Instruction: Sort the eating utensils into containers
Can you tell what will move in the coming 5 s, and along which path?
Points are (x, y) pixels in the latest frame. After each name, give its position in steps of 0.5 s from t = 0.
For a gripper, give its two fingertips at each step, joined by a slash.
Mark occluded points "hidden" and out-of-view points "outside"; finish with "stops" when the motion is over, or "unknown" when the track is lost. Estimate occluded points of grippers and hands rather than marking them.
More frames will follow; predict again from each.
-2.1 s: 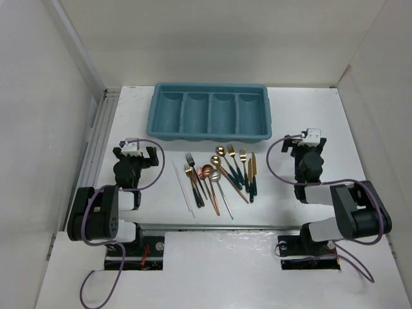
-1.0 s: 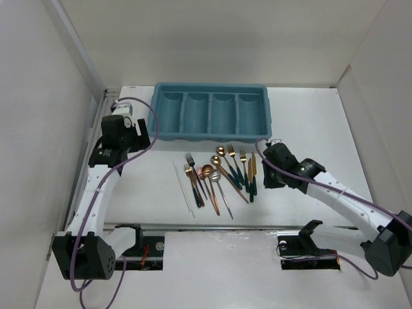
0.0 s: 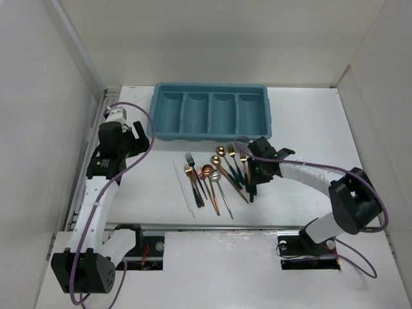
gold knife with green handle: (254, 174) (254, 174) (255, 173) (253, 162) (250, 125) (248, 102) (248, 119) stops
gold knife with green handle: (250, 180) (250, 180) (250, 180) (250, 180) (250, 180) (250, 180) (250, 180) (250, 180) (251, 180) (250, 179) (248, 149)
left gripper: (116, 126)/(136, 122) (116, 126)/(136, 122) (115, 126)/(135, 122) (113, 126)/(133, 122) (111, 126)/(131, 121) (110, 126)/(129, 121) (111, 129)/(129, 123) (114, 134)/(132, 127) (112, 133)/(130, 127) stops
right gripper: (252, 183)/(264, 182) (253, 183)/(263, 182) (255, 182)/(260, 181) (254, 173)/(260, 172) (250, 139)/(256, 138) (244, 110)/(255, 109) (244, 145)/(261, 143) (247, 192)/(261, 189) (249, 193)/(257, 192) (250, 190)/(256, 189) (248, 163)/(254, 163)

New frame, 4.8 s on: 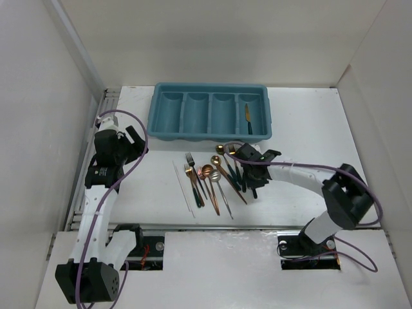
gold knife with green handle: (250, 178) (246, 98) (251, 118) stops
gold fork with green handle: (243, 171) (245, 171) (245, 171) (245, 171) (245, 171) (241, 171) (245, 174) (227, 105) (224, 107) (223, 118) (223, 118)
left gripper: (111, 133)/(129, 127) (109, 133)/(127, 127) (107, 133)/(124, 127) (107, 133)/(126, 127) (107, 134)/(125, 129) (106, 134)/(124, 129) (106, 134)/(124, 129) (108, 136)/(126, 130) (129, 145)/(147, 142) (164, 183)/(181, 180) (171, 189)/(182, 189)
right gripper: (250, 188)/(256, 187) (246, 121)/(252, 121) (247, 118)/(259, 118) (242, 144)/(259, 141) (240, 179)/(254, 176) (241, 180)/(249, 178) (245, 183)/(251, 181) (227, 124)/(233, 123) (223, 118)/(231, 117) (220, 119)/(237, 118) (228, 124)/(246, 123)

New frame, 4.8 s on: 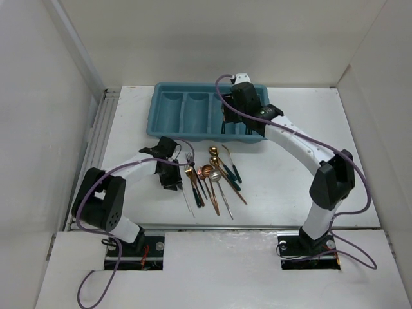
white chopstick: (182, 186) (183, 186) (184, 185) (183, 185) (180, 182) (171, 176) (153, 147) (172, 97) (170, 114) stops
left gripper: (170, 189)/(182, 189) (175, 189)/(185, 189) (179, 188)/(187, 188) (180, 187)/(185, 187) (177, 185)/(182, 185) (169, 179)/(174, 179) (151, 149)/(155, 149) (169, 100)/(175, 100) (160, 110)/(175, 109) (170, 176)/(189, 176) (180, 187)/(193, 186)
right gripper: (226, 122)/(244, 121) (233, 128)/(251, 128) (240, 134)/(258, 134) (243, 136)/(261, 136) (247, 135)/(265, 135) (249, 135)/(267, 135) (250, 130)/(269, 130) (243, 133)/(262, 131) (244, 133)/(262, 131) (245, 145)/(264, 144) (255, 152)/(274, 152)

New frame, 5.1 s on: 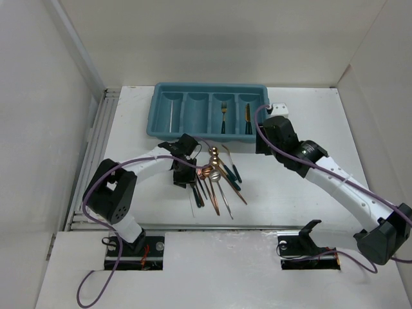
white chopstick: (189, 191) (189, 191) (187, 191) (178, 177) (183, 155) (180, 119) (172, 105) (171, 115) stops
left gripper: (182, 187)/(194, 186) (184, 188)/(192, 188) (185, 189)/(190, 189) (175, 171)/(180, 171) (180, 152)/(184, 152) (177, 121)/(181, 120) (161, 102)/(171, 102) (166, 138)/(182, 138) (182, 178)/(197, 179) (189, 189)/(200, 190) (192, 188)/(199, 189)
right gripper: (257, 153)/(276, 153) (257, 154)/(276, 154) (259, 154)/(277, 155) (259, 153)/(278, 154) (251, 142)/(269, 142) (244, 128)/(262, 126) (242, 121)/(261, 119) (241, 137)/(259, 136) (244, 158)/(263, 159) (252, 167)/(271, 169) (261, 170)/(279, 174)

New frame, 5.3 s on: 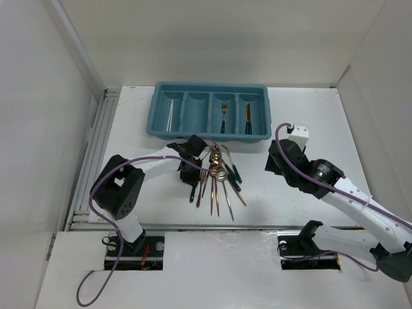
gold fork with green handle: (233, 164) (233, 164) (233, 164) (233, 164) (233, 164) (233, 164) (232, 164) (233, 160) (228, 128) (224, 110) (225, 118)
gold fork with green handle: (195, 181) (190, 152) (208, 119) (227, 106) (223, 116) stops
left gripper: (192, 184)/(197, 185) (185, 162)/(191, 163) (203, 131)/(209, 131) (215, 108)/(223, 107) (186, 102)/(205, 99) (139, 112)/(157, 108) (127, 122)/(145, 117) (125, 125)/(142, 119) (122, 129)/(139, 122) (118, 132)/(135, 125) (130, 139)/(147, 133)
right gripper: (266, 169)/(283, 174) (255, 158)/(273, 161) (252, 142)/(271, 143) (256, 140)/(273, 139) (244, 163)/(259, 159) (234, 170)/(244, 167) (232, 170)/(239, 167) (233, 165)/(238, 163) (227, 135)/(232, 133) (218, 113)/(229, 112) (224, 147)/(239, 144)

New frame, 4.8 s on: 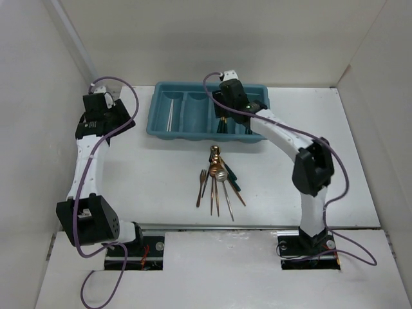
copper fork: (201, 188) (201, 188) (201, 188) (201, 188) (200, 188) (199, 183) (195, 155) (198, 123) (199, 123) (215, 106) (223, 114)
left gripper: (118, 132)/(135, 125) (142, 146)/(160, 140) (192, 178)/(207, 183) (194, 187)/(204, 189) (197, 188)/(203, 190) (196, 184)/(201, 185) (190, 159)/(195, 159) (195, 134)/(198, 129) (196, 135)/(199, 130) (178, 141)/(191, 137) (164, 145)/(182, 142)
right gripper: (216, 117)/(233, 115) (232, 177)/(246, 173) (245, 175)/(261, 176) (260, 179)/(277, 182) (264, 181)/(280, 184) (263, 180)/(279, 184) (235, 171)/(252, 172) (201, 145)/(222, 153) (200, 140)/(212, 149) (214, 120)/(221, 123) (219, 119)/(233, 119)

